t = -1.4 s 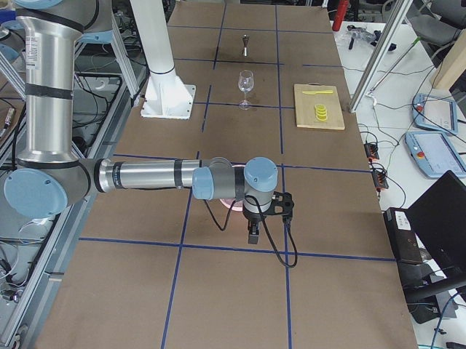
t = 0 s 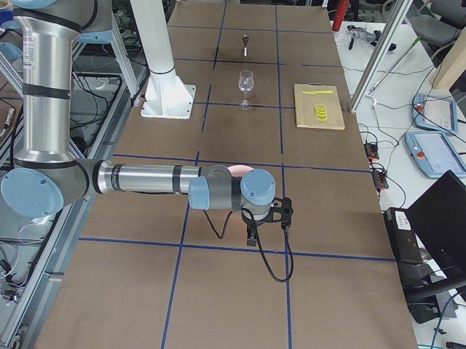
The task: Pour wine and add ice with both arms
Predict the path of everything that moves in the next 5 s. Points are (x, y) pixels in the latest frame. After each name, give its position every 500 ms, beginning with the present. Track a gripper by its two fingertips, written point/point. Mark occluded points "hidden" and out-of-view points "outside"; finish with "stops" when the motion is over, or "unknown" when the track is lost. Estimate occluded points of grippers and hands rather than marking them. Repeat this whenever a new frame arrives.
robot's left gripper: outside (272, 3)/(267, 7) (263, 17)/(258, 22) (245, 27)/(239, 30) (237, 37)/(230, 41) (235, 44)/(231, 47) (237, 43)/(233, 48) (240, 43)/(237, 49) (244, 42)/(242, 49) (246, 44)/(244, 50) (246, 46)/(245, 51)
robot's right gripper: (253, 213)/(251, 239) (255, 212)/(256, 237) (254, 208)/(256, 232) (254, 205)/(257, 229) (255, 203)/(257, 227) (255, 202)/(257, 226) (254, 202)/(257, 226) (255, 202)/(257, 226) (257, 200)/(260, 223) stops

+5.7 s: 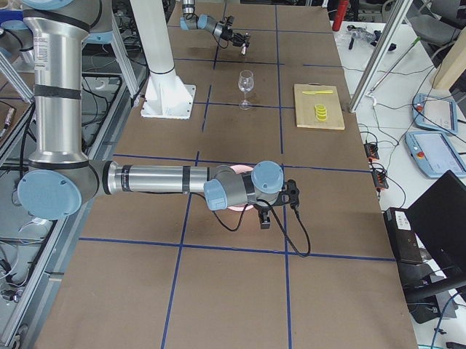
steel jigger: (245, 44) (246, 43) (246, 41) (246, 44) (246, 51) (246, 55) (247, 56) (247, 58) stops
robot's left gripper: (247, 47)/(246, 49) (245, 46)/(244, 47) (248, 45)/(247, 45) (249, 46)/(248, 48) (248, 56)/(246, 58) (249, 62)/(247, 64) (249, 64)/(247, 66) (250, 65)/(247, 68) (247, 69)/(244, 72) (248, 69)/(244, 72) (250, 66)/(247, 68)

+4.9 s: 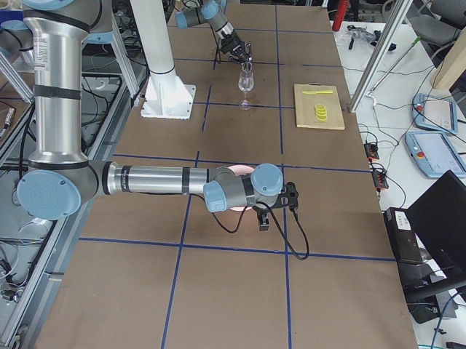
steel jigger: (247, 61) (247, 61) (247, 60) (250, 58) (252, 54) (253, 48) (252, 44) (249, 42) (246, 40) stops
robot's left gripper: (250, 67)/(246, 69) (250, 65)/(247, 67) (251, 64)/(248, 65) (252, 61)/(249, 63) (254, 59)/(251, 62) (254, 54)/(253, 57) (253, 47)/(252, 49) (249, 45)/(248, 46) (246, 43)/(246, 45) stops

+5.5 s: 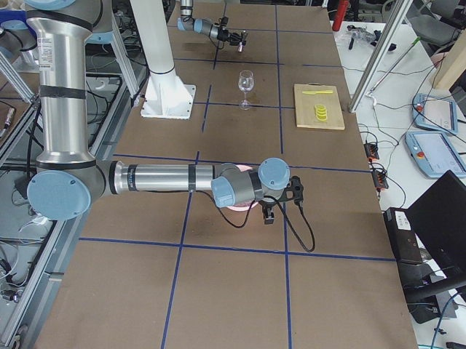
robot's left gripper: (244, 45)/(243, 47) (243, 46)/(242, 48) (242, 46)/(241, 49) (240, 45)/(238, 52) (238, 46)/(235, 53) (235, 36)/(228, 44) (233, 28)/(224, 34) (239, 24)/(230, 29) (243, 18)/(236, 24) stops
robot's right gripper: (263, 194)/(266, 217) (263, 192)/(266, 216) (262, 190)/(265, 213) (262, 187)/(265, 211) (262, 187)/(265, 210) (264, 181)/(265, 204) (262, 167)/(262, 189) (256, 166)/(255, 186) (249, 173)/(246, 191) (243, 178)/(237, 196) (238, 185)/(232, 199)

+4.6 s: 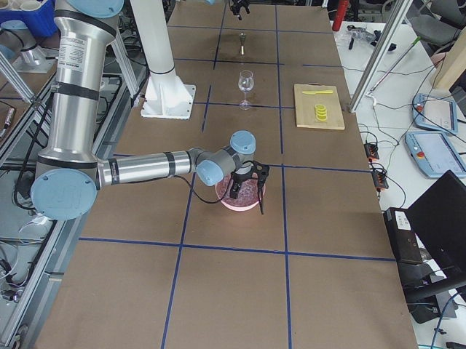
clear ice cube: (233, 197) (235, 191) (236, 184) (247, 155) (256, 121) (250, 97) (245, 77) (245, 73) hidden hidden hidden
robot's left gripper: (246, 17)/(238, 23) (246, 17)/(238, 23) (246, 17)/(238, 23) (246, 20)/(240, 25) (254, 19)/(250, 24) (261, 15)/(256, 21) (270, 0)/(265, 7) stops
robot's right gripper: (241, 180)/(235, 197) (237, 187)/(232, 198) (239, 181)/(237, 187) (252, 151)/(250, 156) (263, 114)/(261, 119) (260, 87)/(257, 92) (251, 72)/(248, 77) (247, 68)/(245, 72) (248, 66)/(244, 74) (254, 71)/(245, 86) (262, 100)/(255, 116)

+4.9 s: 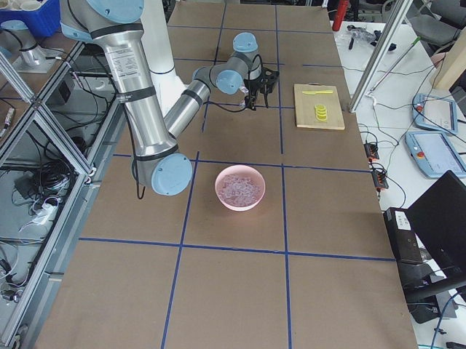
robot's left gripper: outside/(265, 4) outside/(266, 4) outside/(265, 4) outside/(261, 5) outside/(258, 5) outside/(256, 3) outside/(252, 1) outside/(252, 1) outside/(254, 1) stops
robot's right gripper: (261, 94)/(253, 109) (268, 130)/(264, 147) (269, 180)/(270, 200) (263, 222)/(268, 248) (265, 223)/(270, 248) (268, 215)/(274, 239) (268, 211)/(275, 235) (269, 207)/(274, 231) (267, 206)/(273, 229) (262, 210)/(271, 233) (263, 209)/(272, 232)

